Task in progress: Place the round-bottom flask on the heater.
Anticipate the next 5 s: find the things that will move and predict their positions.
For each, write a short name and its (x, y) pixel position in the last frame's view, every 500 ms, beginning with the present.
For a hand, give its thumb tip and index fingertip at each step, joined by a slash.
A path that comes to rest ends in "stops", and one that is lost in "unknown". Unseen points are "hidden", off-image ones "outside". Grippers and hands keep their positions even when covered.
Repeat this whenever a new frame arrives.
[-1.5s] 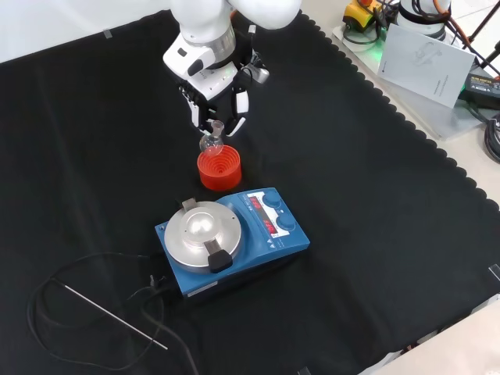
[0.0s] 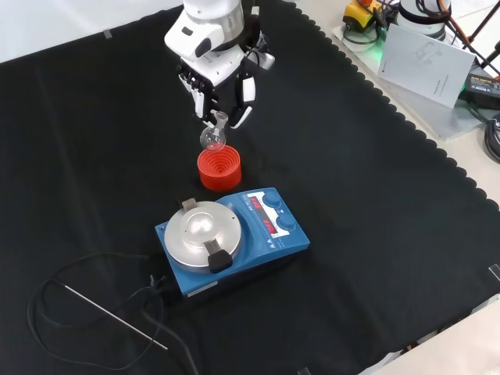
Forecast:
clear glass round-bottom flask: (214, 134) (211, 131) (197, 135) (193, 141) (198, 150) (202, 157) (204, 163) (208, 172) (209, 184) (210, 194) (211, 198)
white five-fingered robot hand: (231, 126)/(216, 123) (227, 123)/(212, 120) (214, 129)/(198, 125) (210, 134)/(193, 130) (214, 141)/(198, 138) (218, 147)/(202, 145) (220, 153)/(205, 151) (225, 160)/(209, 159) (225, 171)/(208, 171) (223, 182)/(207, 182) (223, 186)/(208, 187)

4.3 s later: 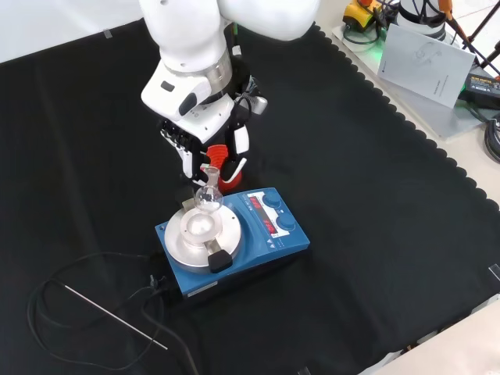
clear glass round-bottom flask: (209, 192) (210, 197) (211, 201) (212, 205) (209, 209) (205, 213) (202, 216) stops
white five-fingered robot hand: (223, 180)/(207, 180) (223, 184)/(208, 185) (223, 189)/(208, 190) (223, 194)/(209, 195) (221, 198)/(206, 200) (219, 202)/(203, 204) (218, 205)/(202, 207) (214, 207)/(199, 210) (213, 211)/(198, 213) (224, 215)/(175, 229) (230, 216)/(143, 240)

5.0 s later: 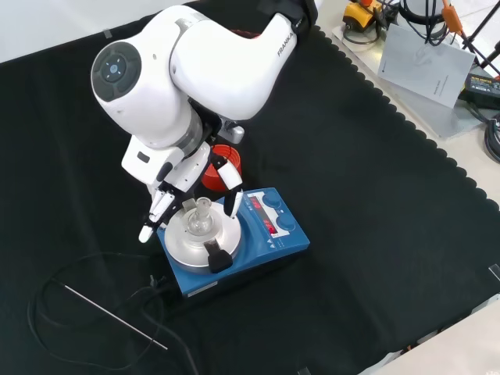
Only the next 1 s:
white five-fingered robot hand: (230, 216)/(143, 240) (225, 203)/(139, 224) (221, 189)/(134, 207)

